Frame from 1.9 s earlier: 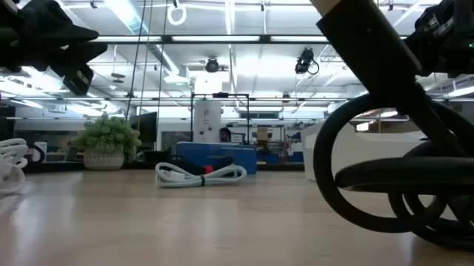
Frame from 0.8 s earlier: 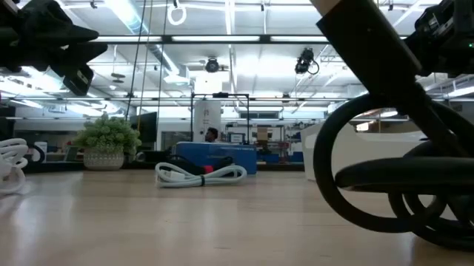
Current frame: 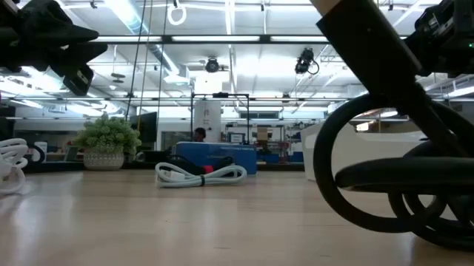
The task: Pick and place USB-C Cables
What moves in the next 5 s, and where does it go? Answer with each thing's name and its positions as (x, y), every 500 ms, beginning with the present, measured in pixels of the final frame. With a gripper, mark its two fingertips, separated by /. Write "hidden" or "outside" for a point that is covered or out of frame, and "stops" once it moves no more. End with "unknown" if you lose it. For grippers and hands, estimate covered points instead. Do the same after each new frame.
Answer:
white coiled cable with black tie: (201, 175) (201, 175) (201, 175) (201, 175) (201, 175) (201, 175) (201, 175) (201, 175) (202, 175) (208, 174) (236, 140)
robot's right gripper: (365, 54)/(365, 54) (366, 49)/(365, 50) outside outside (347, 42)/(346, 43) (295, 66)/(291, 70) (233, 115)/(230, 119) (202, 157)/(200, 155) (203, 177)/(201, 174) (215, 183)/(213, 182) (244, 142)/(243, 142)

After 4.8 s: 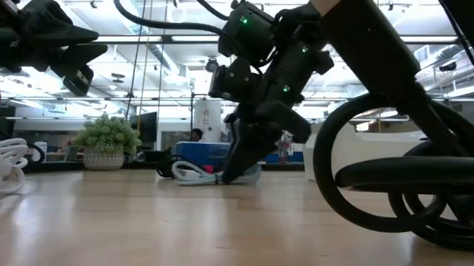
white coiled cable with black tie: (216, 174) (265, 89) (298, 67) (328, 61) (357, 54) (369, 72) (378, 97) (385, 113) hidden hidden hidden
robot's right gripper: (226, 177)/(225, 177) (272, 88)/(271, 88) (322, 67)/(322, 68) (347, 36)/(346, 37) (365, 47)/(364, 48) (375, 68)/(374, 68) (386, 99)/(385, 100) (387, 129)/(386, 129) (383, 157)/(382, 157) (373, 177)/(372, 177) (381, 172)/(375, 171)

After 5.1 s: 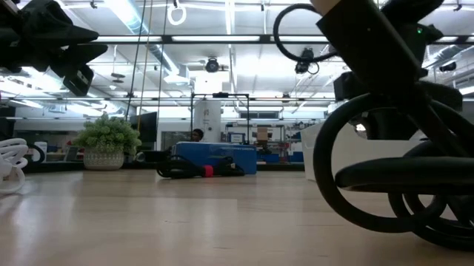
thick black coiled cable: (404, 137) (404, 137) (404, 137) (404, 137) (404, 137) (404, 137) (404, 137) (405, 137) (398, 142) (391, 96) (418, 20)
robot's right gripper: (380, 165)/(374, 165) (376, 126)/(368, 128) (368, 71)/(360, 76) (367, 38)/(359, 44) (378, 21)/(366, 29) (432, 10)/(406, 26) outside/(426, 50) outside/(420, 122) outside/(409, 193) outside/(430, 190) outside/(396, 8)

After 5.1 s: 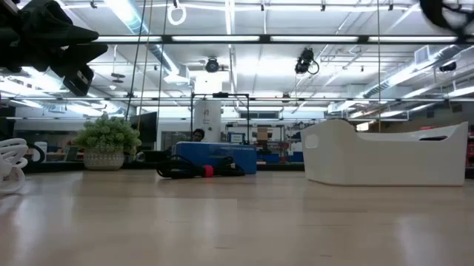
thick black coiled cable: (448, 10) hidden (404, 4) (399, 48) (395, 91) (391, 134) (387, 149) hidden hidden hidden hidden
robot's right gripper: outside outside (410, 1)/(392, 10) (394, 64)/(380, 65) (384, 119)/(371, 117) (380, 155)/(368, 152) (374, 169)/(363, 166) (380, 177)/(364, 172) (380, 159)/(361, 155) (353, 112)/(334, 114) (300, 71)/(289, 76)

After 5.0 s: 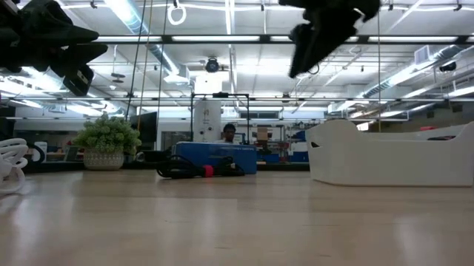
robot's left gripper: (105, 49)/(96, 38) (105, 49)/(96, 38) (105, 43)/(96, 31) (104, 14)/(94, 1) (127, 61)/(125, 53) (140, 105)/(140, 99) (161, 123)/(164, 118) (188, 143)/(194, 140) (204, 156)/(213, 155) (198, 174)/(205, 174) (197, 175)/(199, 176)
robot's right gripper: (300, 71)/(289, 76) outside/(235, 1) outside outside outside outside outside (311, 1)/(313, 6) stops

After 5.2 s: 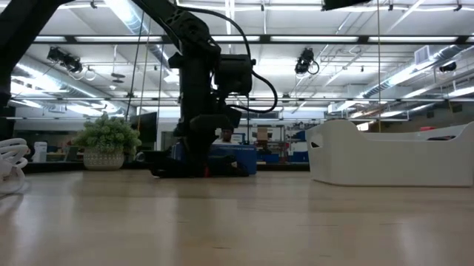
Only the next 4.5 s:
black cable with red strap: (199, 168) (220, 121) (276, 70) (287, 43) (286, 44) (291, 36) (299, 25) (308, 13) (316, 1) (317, 1)
robot's left gripper: (197, 174)/(199, 174) (217, 126)/(219, 126) (276, 76)/(278, 74) (286, 50)/(288, 48) (284, 52)/(286, 50) (291, 43)/(292, 42) outside outside outside outside
robot's right gripper: (324, 3)/(325, 8) (338, 4)/(340, 10) outside/(348, 6) outside/(337, 5) (314, 12)/(317, 18) outside outside outside outside outside

